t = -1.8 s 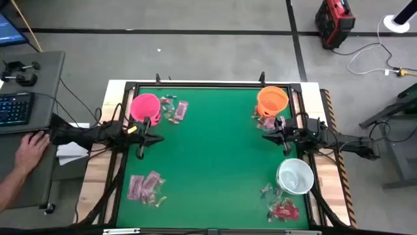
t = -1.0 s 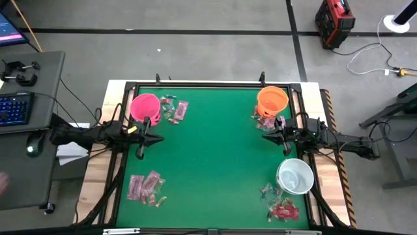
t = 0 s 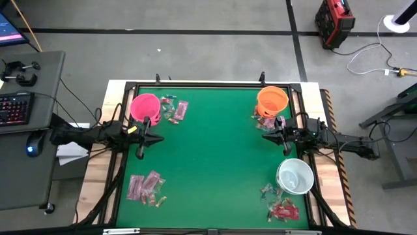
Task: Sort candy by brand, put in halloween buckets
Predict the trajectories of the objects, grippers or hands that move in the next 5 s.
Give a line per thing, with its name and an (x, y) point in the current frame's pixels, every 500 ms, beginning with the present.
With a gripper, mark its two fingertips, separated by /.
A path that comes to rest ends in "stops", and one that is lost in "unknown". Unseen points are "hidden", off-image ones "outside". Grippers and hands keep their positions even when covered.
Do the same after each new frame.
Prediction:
pink candy packet: (150, 181) (150, 181) (150, 181) (150, 181) (150, 182) (149, 182) (151, 181) (156, 171) (166, 127) (152, 108) hidden
small clear-wrapped candy: (160, 184) (160, 184) (160, 184) (160, 184) (160, 184) (160, 184) (165, 180) (171, 176) (174, 173) stops
robot's left gripper: (164, 140)/(164, 140) (164, 140)/(164, 140) (158, 127)/(158, 127) (181, 151)/(181, 151) (150, 177)/(151, 179) (149, 172)/(156, 179) (149, 173)/(157, 179) (162, 165)/(162, 165) (164, 110)/(164, 110) (147, 101)/(147, 101) (143, 98)/(149, 100)

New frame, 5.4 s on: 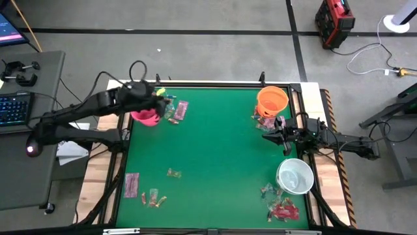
pink candy packet: (181, 110) (181, 110) (181, 110) (181, 110) (181, 110) (181, 111) (180, 114) (171, 110) (161, 106) (152, 105) (148, 114)
robot's left gripper: (167, 98)/(172, 101) (186, 91)/(187, 94) (188, 82)/(190, 85) (183, 102)/(188, 105) (184, 101)/(190, 105) (179, 107)/(186, 111) (186, 110)/(186, 111) (158, 99)/(158, 99) (144, 103)/(149, 105) (161, 100)/(167, 102) (166, 94)/(171, 97)
robot's right gripper: (262, 136)/(262, 136) (268, 117)/(268, 117) (257, 98)/(257, 98) (219, 91)/(219, 91) (233, 84)/(233, 84) (238, 86)/(238, 86) (237, 89)/(237, 89) (236, 88)/(236, 88) (236, 88)/(236, 88) (242, 124)/(242, 124) (267, 201)/(269, 198)

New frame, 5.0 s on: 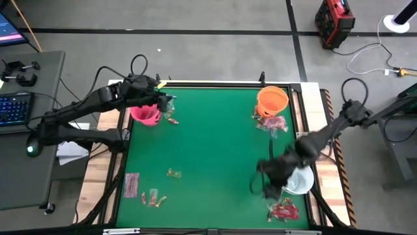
red candy packet: (285, 211) hidden hidden hidden hidden (287, 213) (287, 213) hidden hidden hidden (178, 121)
white bucket: (295, 177) (295, 175) (296, 173) (296, 170) stops
robot's left gripper: (166, 94)/(171, 97) (164, 92)/(170, 95) (164, 92)/(170, 95) (165, 91)/(171, 94) (165, 92)/(171, 95) (165, 92)/(171, 95) (165, 92)/(171, 95) (165, 92)/(171, 95) (165, 92)/(171, 95) (171, 92)/(175, 95) (160, 85)/(157, 89)
robot's right gripper: (267, 201)/(269, 198) (287, 233)/(290, 223) (289, 222)/(292, 212) (288, 203)/(290, 194) (290, 214)/(292, 204) (291, 215)/(293, 207) (289, 218)/(291, 211) (288, 212)/(288, 212) (284, 199)/(284, 199) (245, 159)/(245, 159) (186, 125)/(186, 125)

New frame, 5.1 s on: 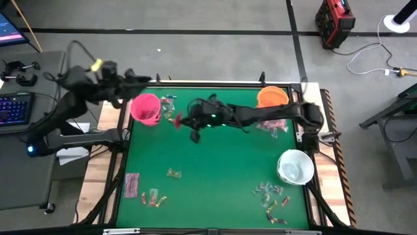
red candy packet: (178, 121) (166, 111) (156, 104) (151, 110) (147, 114) stops
robot's left gripper: (152, 78)/(150, 83) (151, 76)/(149, 81) (152, 75)/(150, 81) (155, 76)/(154, 81) (158, 73)/(158, 78) (159, 73)/(160, 79) (158, 70)/(160, 76) stops
robot's right gripper: (178, 121)/(178, 121) (153, 108)/(153, 108) (154, 106)/(156, 104) (156, 104)/(160, 97) (210, 103)/(212, 95) (249, 129)/(254, 122) (276, 132)/(286, 130) (274, 126)/(282, 126) (271, 124)/(279, 124) (264, 127)/(272, 126) (261, 128)/(269, 126)

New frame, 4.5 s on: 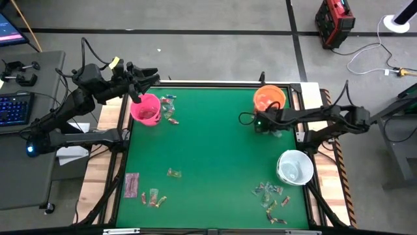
pink and red candy packet: hidden (270, 129) (269, 130) hidden hidden hidden (223, 106) (206, 107) (177, 107) (149, 107) (147, 110)
robot's right gripper: (264, 127)/(272, 126) (261, 128)/(269, 126) (260, 128)/(268, 125) (261, 131)/(269, 128) (266, 134)/(267, 134) (260, 133)/(260, 133) (241, 110)/(241, 110) (191, 114)/(191, 114) (162, 114)/(162, 114) (150, 108)/(150, 108) (151, 102)/(154, 102)

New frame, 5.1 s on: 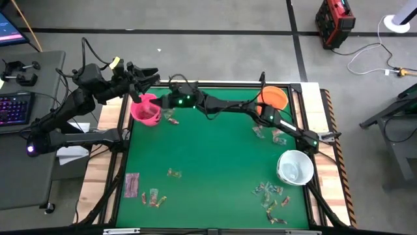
pink candy packet: (132, 185) (132, 185) (132, 185) (132, 185) (132, 185) (132, 185) (130, 184) (144, 177) (148, 156) (148, 133) (149, 110)
robot's left gripper: (158, 70)/(160, 75) (163, 76)/(164, 81) (189, 116)/(191, 119) (149, 169)/(155, 172) (138, 181)/(146, 183) (129, 178)/(136, 180) (131, 177)/(138, 180) (150, 171)/(150, 171) (160, 108)/(160, 108) (147, 102)/(148, 102) (149, 103)/(155, 104)
robot's right gripper: (150, 99)/(154, 99) (169, 76)/(173, 74) (225, 76)/(230, 67) (239, 77)/(244, 68) (251, 82)/(256, 72) (254, 104)/(260, 98) (252, 103)/(258, 97) (253, 101)/(259, 96) (252, 101)/(259, 96) stops

